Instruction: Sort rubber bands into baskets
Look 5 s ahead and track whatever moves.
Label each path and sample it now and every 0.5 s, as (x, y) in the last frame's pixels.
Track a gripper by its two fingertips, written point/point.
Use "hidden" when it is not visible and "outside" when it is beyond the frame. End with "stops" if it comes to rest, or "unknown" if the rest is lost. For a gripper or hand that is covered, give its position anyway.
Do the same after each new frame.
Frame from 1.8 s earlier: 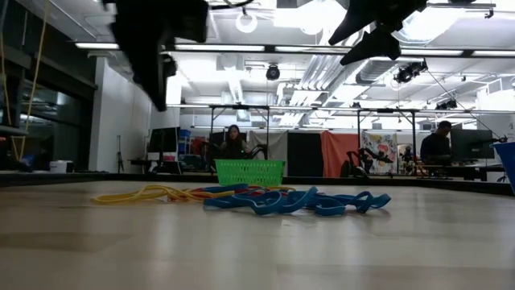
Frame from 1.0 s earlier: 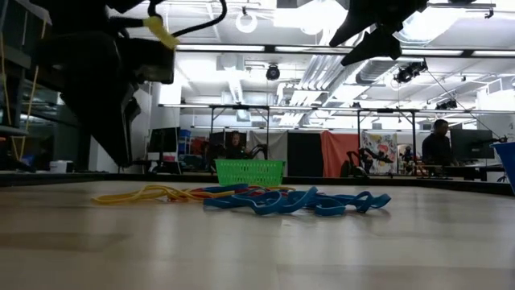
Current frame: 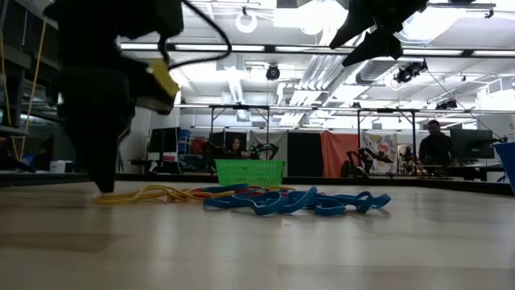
yellow rubber band: (142, 193) (142, 193) (142, 193) (142, 193) (142, 193) (122, 141) (172, 77) (252, 92) (252, 149) (251, 176) hidden
robot's left gripper: (108, 191)/(107, 191) (119, 158)/(119, 158) (116, 186)/(116, 186) (109, 204)/(105, 203) (107, 207)/(107, 207) (113, 104)/(113, 104) (169, 43)/(169, 43) (244, 75)/(244, 75) (252, 126)/(252, 126) (246, 127)/(251, 127) (221, 104)/(224, 96)

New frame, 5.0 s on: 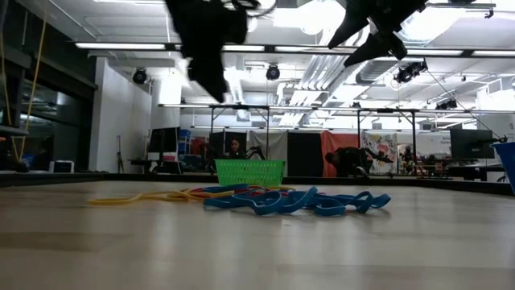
yellow rubber band: (138, 198) (138, 198) (138, 198) (138, 198) (128, 158) (131, 114) (193, 94) (230, 133) (246, 154) hidden hidden
robot's left gripper: (221, 104)/(224, 96) (102, 171)/(94, 163) (116, 190)/(109, 191) (100, 209)/(98, 212) (97, 159)/(97, 159) (140, 68)/(140, 68) (214, 63)/(214, 63) (250, 112)/(250, 112) (252, 139)/(252, 139) (252, 138)/(252, 138) (248, 132)/(253, 132)
robot's right gripper: (329, 49)/(344, 65) (330, 51)/(345, 66) (326, 66)/(342, 79) (325, 68)/(342, 81) (325, 68)/(341, 80) (324, 67)/(341, 79) (306, 40)/(321, 60) (298, 21)/(311, 45) stops

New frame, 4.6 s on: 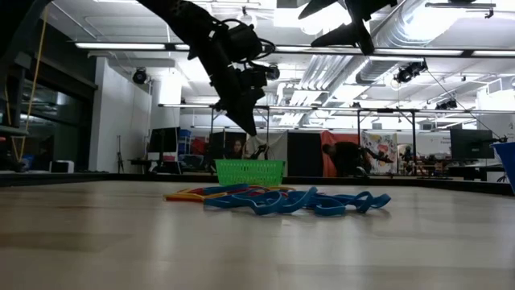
yellow rubber band: (196, 195) (196, 195) (196, 195) (196, 195) (196, 195) (196, 195) (192, 186) (176, 140) (159, 94) (236, 103) (256, 137)
robot's left gripper: (253, 135)/(253, 135) (246, 133)/(252, 133) (233, 118)/(236, 115) (177, 141)/(177, 141) (171, 182)/(154, 182) (180, 189)/(155, 191) (182, 198)/(156, 201) (165, 196)/(165, 196) (172, 88)/(172, 88) (256, 71)/(256, 71) (257, 133)/(257, 133)
robot's right gripper: (297, 20)/(310, 45) (297, 20)/(310, 45) (317, 53)/(331, 73) (317, 58)/(331, 77) stops

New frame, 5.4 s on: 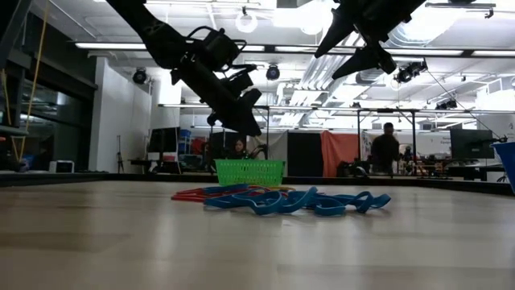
yellow rubber band: (272, 189) (272, 189) (272, 189) (272, 189) (272, 189) (275, 189) (285, 185) (268, 162) (252, 138) (243, 153) (253, 176)
robot's left gripper: (255, 135)/(260, 134) (238, 119)/(245, 110) (209, 77)/(213, 60) (206, 59)/(209, 42) (205, 59)/(209, 43) (205, 60)/(208, 44) (202, 66)/(206, 50) (202, 66)/(206, 50) (217, 3)/outside outside outside
robot's right gripper: (316, 58)/(332, 78) (313, 65)/(330, 84) (308, 133)/(317, 144) (300, 186)/(307, 186) (295, 182)/(301, 181) (296, 190)/(299, 189) (298, 199)/(299, 198) (295, 142)/(295, 142) (274, 99)/(274, 99) (254, 136)/(254, 136) (255, 129)/(266, 131)

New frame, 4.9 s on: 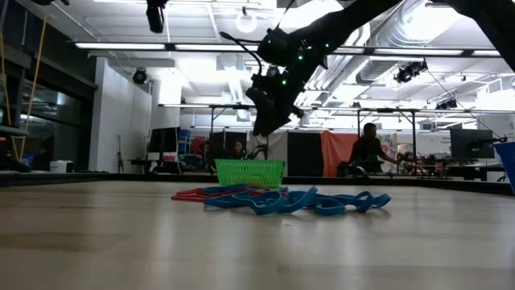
blue rubber band: (292, 194) (292, 194) (292, 194) (292, 194) (298, 191) (309, 186) (316, 190) (321, 196) stops
robot's left gripper: outside outside outside outside outside (204, 0)/outside (203, 4)/outside (203, 4)/outside (203, 4)/outside (203, 4)/outside outside
robot's right gripper: (254, 134)/(262, 135) (317, 134)/(316, 144) (311, 175)/(301, 173) (317, 206)/(303, 202) (315, 205)/(314, 204) (336, 120)/(336, 120) (377, 57)/(377, 57) outside outside outside/(493, 91) (348, 165)/(322, 159)

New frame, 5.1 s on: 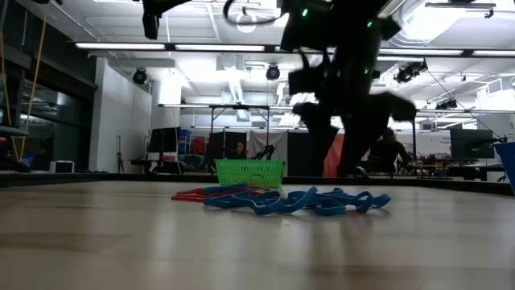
blue rubber band: (321, 196) (323, 196) (324, 196) (331, 193) (331, 193) (331, 193) (325, 187) (316, 196) (316, 196) (318, 196) (201, 82)
orange plastic basket: hidden hidden hidden hidden hidden (2, 143) (22, 168) (27, 168) stops
robot's left gripper: outside outside (64, 63)/(67, 56) outside outside outside outside outside outside outside outside
robot's right gripper: (342, 178)/(318, 171) (345, 204)/(330, 199) (343, 206)/(343, 206) (341, 206)/(341, 206) (340, 206)/(340, 206) (340, 204)/(340, 204) (315, 143)/(315, 143) (304, 132)/(303, 133) (343, 195)/(313, 187) (344, 219)/(343, 218) (213, 85)/(213, 85)

